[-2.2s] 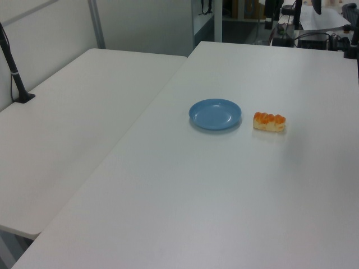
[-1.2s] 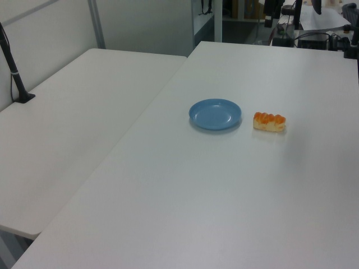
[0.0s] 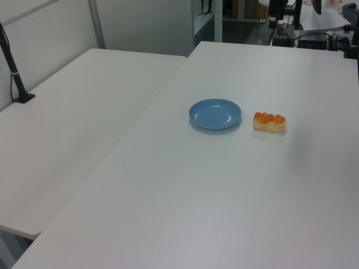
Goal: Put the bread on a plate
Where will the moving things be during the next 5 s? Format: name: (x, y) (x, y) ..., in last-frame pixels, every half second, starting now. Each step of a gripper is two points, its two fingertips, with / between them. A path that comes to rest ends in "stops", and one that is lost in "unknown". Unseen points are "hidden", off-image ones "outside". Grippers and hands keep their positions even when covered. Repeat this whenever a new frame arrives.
bread roll: (269, 122) (269, 122) (269, 122) (269, 122) (269, 122) (269, 122) (268, 122) (268, 122) (267, 122) (263, 118) (248, 104)
gripper: (280, 20)/(273, 28) (283, 29)/(279, 37) (281, 56)/(277, 66) (278, 86)/(276, 96) (275, 103)/(273, 115) (276, 110)/(274, 121) (273, 111)/(270, 123) (272, 110)/(269, 123) (270, 116)/(266, 128) (266, 120)/(265, 124) (252, 98)/(250, 101)

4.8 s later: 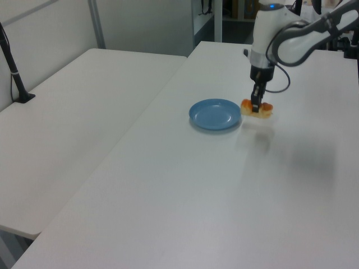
bread roll: (256, 109) (231, 95) (219, 107) (216, 111) stops
gripper: (258, 108)/(256, 111) (233, 93)/(230, 96) (221, 105)/(218, 108) (225, 101)/(214, 109) (227, 82)/(214, 91) (266, 28)/(253, 37) (286, 8)/(276, 17) (278, 11)/(268, 20) (283, 12)/(275, 21) (286, 10)/(276, 17) (277, 15)/(267, 21)

